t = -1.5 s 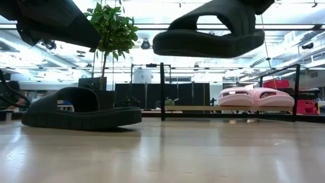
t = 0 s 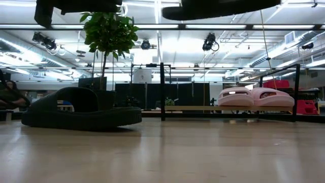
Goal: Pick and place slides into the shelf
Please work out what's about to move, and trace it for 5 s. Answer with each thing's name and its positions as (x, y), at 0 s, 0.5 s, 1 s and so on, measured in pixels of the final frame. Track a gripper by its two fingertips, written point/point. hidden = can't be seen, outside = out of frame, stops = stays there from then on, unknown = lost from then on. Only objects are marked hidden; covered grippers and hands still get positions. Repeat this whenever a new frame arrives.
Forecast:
black slide sandal: (222, 4) (224, 27) (226, 51) (213, 70) (200, 79) (201, 83) (203, 85) (202, 85) (202, 89) (203, 91) (206, 90)
robot's left gripper: (116, 9)/(121, 3) (118, 24)/(122, 20) (129, 45)/(133, 42) (131, 49)/(135, 48) (125, 46)/(128, 46) (119, 43)/(121, 43) stops
robot's right gripper: outside (209, 37)/(210, 37) (210, 46)/(210, 46) (203, 59)/(203, 60) (185, 64)/(186, 65) (189, 71)/(189, 71) (192, 74)/(192, 74) (191, 73)/(191, 73) (190, 82)/(190, 82) (184, 74)/(184, 74) (192, 82)/(192, 82)

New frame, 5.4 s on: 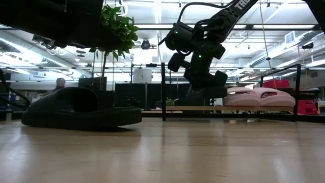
robot's left gripper: (118, 42)/(120, 42) (119, 42)/(119, 42) (119, 42)/(119, 42) (118, 42)/(120, 42) (119, 42)/(119, 42) (117, 42)/(118, 42) (117, 50)/(118, 51) (103, 71)/(105, 71) (70, 36)/(70, 36) (76, 47)/(77, 47) (106, 58)/(107, 58)
robot's right gripper: (192, 83)/(193, 83) (193, 86)/(193, 86) (192, 87)/(193, 87) (190, 89)/(194, 90) (186, 90)/(194, 92) (188, 77)/(196, 79) (198, 41)/(207, 45) (208, 34)/(217, 39) (215, 59)/(223, 61) (219, 67)/(225, 68) (225, 72)/(230, 73)

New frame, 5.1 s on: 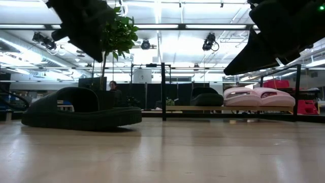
robot's left gripper: (102, 61)/(103, 61) (108, 78)/(109, 78) (83, 86)/(84, 86) (56, 86)/(57, 84) (48, 83)/(51, 80) (68, 64)/(70, 60) (88, 50)/(88, 50) (83, 63)/(84, 63) (83, 69)/(83, 69) (77, 73)/(79, 74) (61, 88)/(62, 89)
robot's right gripper: (225, 72)/(230, 73) (225, 72)/(230, 72) (226, 75)/(231, 75) (238, 95)/(242, 94) stops

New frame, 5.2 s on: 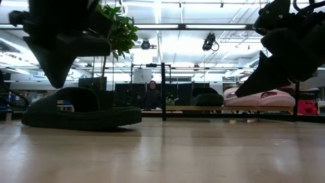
black slide sandal: (81, 111) (81, 111) (81, 111) (81, 111) (79, 107) (74, 98) (113, 37) (155, 20) (180, 21) (178, 44) (185, 56)
robot's left gripper: (55, 86)/(57, 87) (64, 84)/(69, 87) (72, 84)/(81, 91) (83, 88)/(89, 95) (74, 94)/(78, 102) (72, 95)/(72, 96) (120, 37)/(120, 37) (161, 19)/(161, 18) (191, 17)/(191, 17) (185, 41)/(185, 42) (192, 52)/(192, 52)
robot's right gripper: (236, 95)/(240, 94) (236, 94)/(240, 94) (236, 94)/(240, 94) (236, 95)/(240, 94) (237, 95)/(240, 94) (244, 92)/(247, 91) (260, 87)/(260, 87) (260, 87)/(260, 87) (255, 85)/(257, 85) (240, 87)/(243, 86) (240, 85)/(244, 86)

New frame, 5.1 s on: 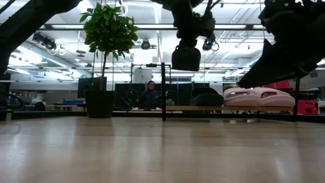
black slide sandal: (186, 58) (182, 75) (179, 91) (179, 93) (179, 96) stops
robot's left gripper: (193, 52)/(193, 53) (185, 69)/(185, 70) (183, 86)/(183, 86) (185, 91)/(185, 91) (188, 90)/(187, 94) (186, 84)/(185, 91) (186, 74)/(187, 80) (186, 61)/(188, 64) (172, 56)/(174, 63) (135, 48)/(138, 52) (149, 47)/(149, 47)
robot's right gripper: (239, 85)/(243, 86) (236, 82)/(241, 83) (234, 83)/(239, 83) (234, 83)/(239, 83) (234, 83)/(239, 83) (234, 83)/(239, 84) (242, 85)/(245, 85) (256, 76)/(260, 75) (255, 66)/(260, 65) (262, 63)/(263, 62) (266, 43)/(266, 43)

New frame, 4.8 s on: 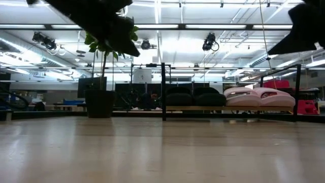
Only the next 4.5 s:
robot's left gripper: (137, 54)/(138, 55) (151, 53)/(151, 53) (125, 42)/(125, 42) (108, 46)/(108, 46) (106, 44)/(106, 44) (100, 47)/(100, 47) (91, 43)/(91, 43) (84, 43)/(84, 43) (83, 44)/(83, 44) (82, 43)/(82, 43)
robot's right gripper: (268, 53)/(268, 53) (264, 46)/(264, 46) (262, 51)/(262, 51) (259, 52)/(259, 52) stops

